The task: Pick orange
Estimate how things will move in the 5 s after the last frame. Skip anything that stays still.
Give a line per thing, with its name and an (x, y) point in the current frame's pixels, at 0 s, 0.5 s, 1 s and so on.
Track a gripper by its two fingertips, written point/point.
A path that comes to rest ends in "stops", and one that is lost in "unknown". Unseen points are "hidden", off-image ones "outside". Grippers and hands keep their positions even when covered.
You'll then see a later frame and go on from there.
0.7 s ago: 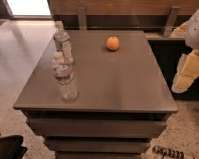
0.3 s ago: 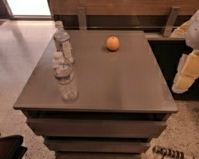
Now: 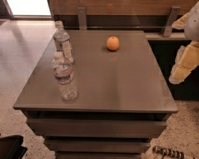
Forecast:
white gripper with yellow fingers: (174, 81)/(173, 26) (164, 68)/(173, 18) (155, 63)/(172, 18) (148, 62)/(170, 21) (141, 61)/(169, 25) (133, 60)/(159, 28) (123, 58)/(147, 31) (119, 54)/(142, 30) (116, 51)/(137, 30) (112, 50)/(132, 31) (109, 50)/(128, 33)

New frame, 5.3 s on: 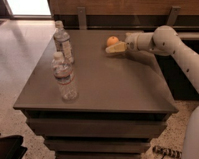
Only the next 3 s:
orange: (113, 43) (113, 43) (113, 43) (113, 43) (112, 43) (111, 38) (112, 27)
white gripper with yellow fingers: (107, 50)/(126, 34) (104, 49)/(120, 35) (105, 46)/(113, 38) (105, 45)/(112, 38) (106, 45)/(112, 39) (104, 41)/(111, 34) (104, 30)/(112, 22)

